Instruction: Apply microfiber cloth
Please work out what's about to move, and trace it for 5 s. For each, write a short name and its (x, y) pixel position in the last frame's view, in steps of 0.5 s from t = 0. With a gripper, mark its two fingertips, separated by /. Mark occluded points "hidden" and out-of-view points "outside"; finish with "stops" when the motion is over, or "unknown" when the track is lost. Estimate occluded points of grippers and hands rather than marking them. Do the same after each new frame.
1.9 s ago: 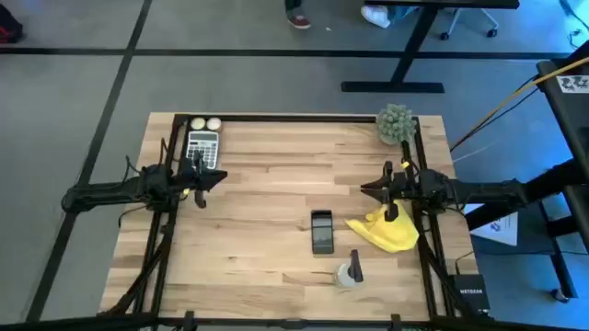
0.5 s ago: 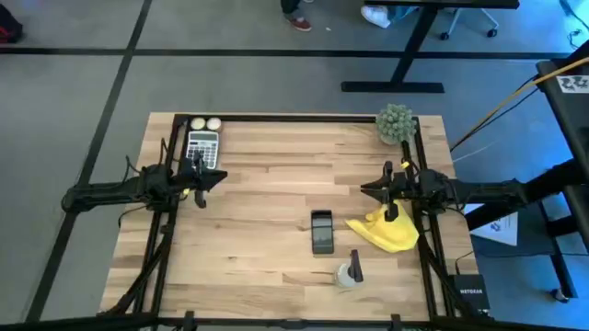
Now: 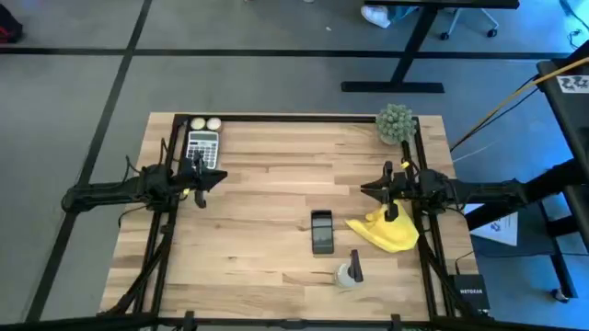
black smartphone: (322, 232) (322, 232) (322, 232) (322, 232) (322, 232) (322, 232) (322, 232) (323, 231) (325, 229) (327, 228) (332, 219)
left gripper: (227, 174)/(227, 173) (227, 174)/(227, 173) (227, 174)/(227, 173) (227, 173)/(227, 172) (233, 177)/(233, 176) (257, 191)/(257, 189) (285, 220)/(285, 218) (298, 226)/(298, 224) (307, 228)/(307, 225) (316, 229)/(317, 226) (314, 224)/(315, 222)
right gripper: (361, 186)/(361, 190) (361, 186)/(361, 190) (361, 186)/(361, 190) (361, 188)/(361, 192) (353, 179)/(353, 183) (338, 217)/(339, 220) (327, 226)/(331, 237) (324, 226)/(329, 239) (324, 224)/(329, 236) (323, 222)/(329, 234) (330, 213)/(334, 223)

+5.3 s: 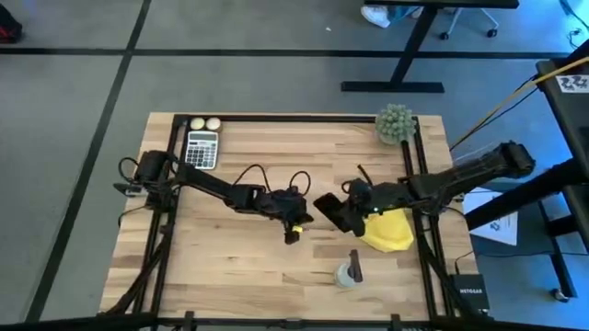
black smartphone: (335, 213) (335, 216) (334, 218) (356, 226) (384, 253) (374, 280) (375, 271) (376, 261) (376, 254) (375, 249) (375, 249)
spray bottle: (349, 272) (349, 272) (349, 272) (349, 272) (348, 271) (345, 268) (340, 262) (336, 256) stops
left gripper: (313, 221)/(314, 219) (315, 209)/(315, 207) (318, 205)/(318, 203) (315, 207)/(315, 205) (306, 232)/(306, 230) (306, 264)/(306, 261) (308, 257)/(309, 250) (310, 250)/(312, 239) (314, 247)/(317, 231) (321, 244)/(324, 223) (323, 234)/(323, 214)
right gripper: (334, 208)/(337, 217) (333, 211)/(335, 220) (329, 213)/(332, 221) (348, 221)/(350, 228) (373, 244)/(372, 252) (361, 274)/(360, 280) (365, 266)/(364, 271) (369, 257)/(368, 262) (369, 252)/(369, 257) (368, 246)/(368, 252) (368, 246)/(368, 252)

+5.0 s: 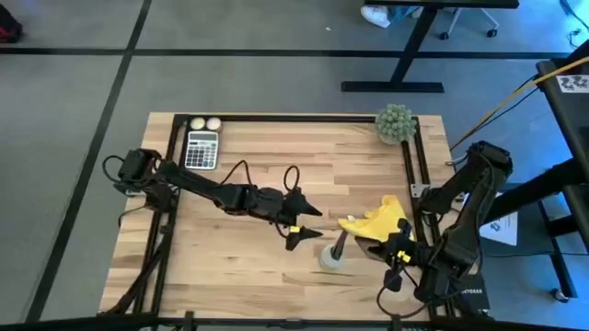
black smartphone: (375, 249) (375, 249) (375, 249) (375, 249) (373, 250) (368, 249) (364, 249) (361, 250) stops
left gripper: (323, 234)/(323, 214) (325, 235)/(324, 215) (326, 238)/(326, 217) (325, 237)/(325, 215) (322, 247)/(324, 225) (327, 250)/(329, 228) (331, 253)/(335, 230) (334, 256)/(337, 232) (335, 257)/(338, 233) (337, 257)/(340, 233) (341, 257)/(344, 233)
right gripper: (368, 246)/(368, 252) (368, 247)/(368, 252) (368, 247)/(368, 252) (367, 247)/(367, 252) (364, 247)/(364, 253) (360, 247)/(360, 252) (355, 246)/(355, 251) (353, 247)/(352, 252) stops

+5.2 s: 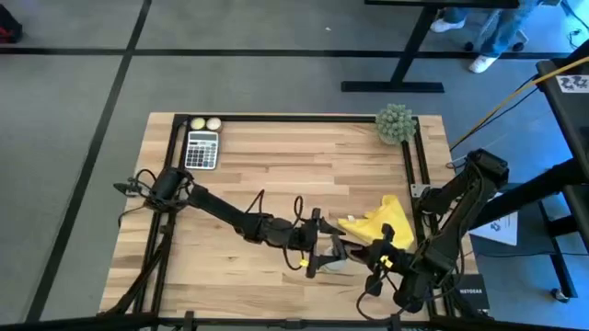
black smartphone: (358, 253) (368, 257) (368, 264) (365, 250) (361, 231) (345, 222) stops
spray bottle: (335, 256) (335, 256) (334, 258) (330, 259) (327, 260) (325, 260) (325, 260) (326, 257) (326, 257) (314, 252) (303, 247)
left gripper: (343, 257)/(346, 234) (343, 258)/(346, 235) (343, 261)/(345, 238) (342, 264)/(345, 240) (342, 266)/(345, 242) (342, 268)/(345, 243) (342, 268)/(345, 243) (343, 264)/(344, 245) (342, 263)/(344, 245) (329, 259)/(329, 242) (315, 255)/(315, 240)
right gripper: (351, 250)/(350, 255) (359, 254)/(359, 259) (359, 261)/(359, 266) (357, 248)/(356, 253) (354, 228)/(353, 234) (338, 219)/(336, 223) stops

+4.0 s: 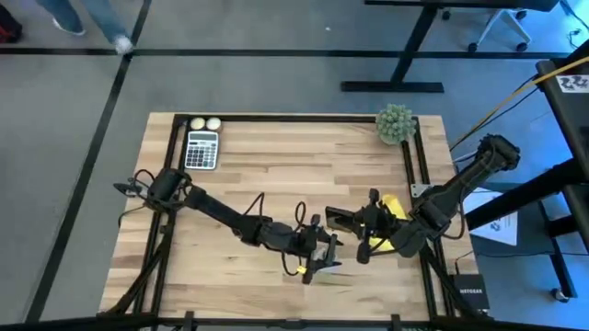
black smartphone: (347, 221) (347, 221) (346, 222) (346, 222) (344, 222) (346, 220) (353, 219) (341, 223) (313, 229) (286, 235) (288, 229)
spray bottle: (326, 257) (314, 252) (303, 247) (292, 242) (288, 236) (287, 232) (287, 231) (281, 234) (271, 238) (261, 243) (250, 246)
left gripper: (342, 263)/(344, 245) (329, 259)/(329, 242) (315, 255)/(315, 240) (302, 251)/(300, 238) (295, 238)/(294, 230) (278, 226)/(277, 218) (264, 229)/(263, 216) (256, 237)/(254, 221) (250, 243)/(245, 225) (243, 249)/(237, 230) (234, 230)/(225, 214)
right gripper: (336, 217)/(335, 222) (336, 218)/(335, 223) (336, 219)/(335, 224) (336, 220)/(335, 224) (335, 219)/(334, 224) (339, 218)/(338, 222) (348, 216)/(348, 222) (337, 218)/(337, 225) (311, 223)/(312, 231) (284, 227)/(287, 237) (288, 224)/(292, 233)

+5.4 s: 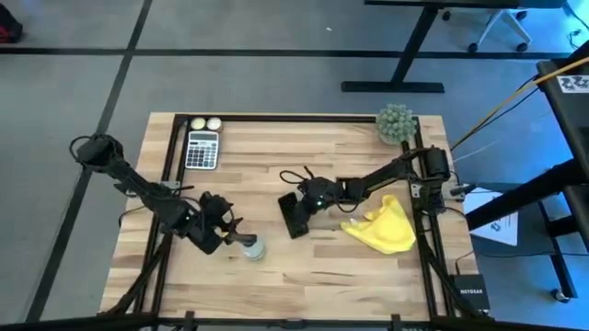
black smartphone: (294, 215) (296, 220) (296, 220) (298, 221) (301, 222) (301, 222) (300, 222) (300, 222) hidden hidden (325, 230)
yellow microfiber cloth: (384, 228) (384, 228) (384, 228) (384, 228) (383, 228) (381, 228) (362, 232) (319, 229) (301, 221) (309, 220) (308, 211)
left gripper: (243, 218)/(233, 204) (248, 219)/(238, 204) (267, 213)/(261, 200) (282, 211)/(281, 202) (287, 213)/(289, 208) stops
right gripper: (294, 213)/(298, 222) (294, 204)/(306, 211) (315, 209)/(317, 223) (334, 211)/(332, 230) (351, 214)/(351, 230) (363, 221)/(363, 232) (354, 229)/(354, 233) (320, 225)/(320, 230) (300, 217)/(300, 222) (309, 215)/(309, 220) (312, 203)/(312, 208)

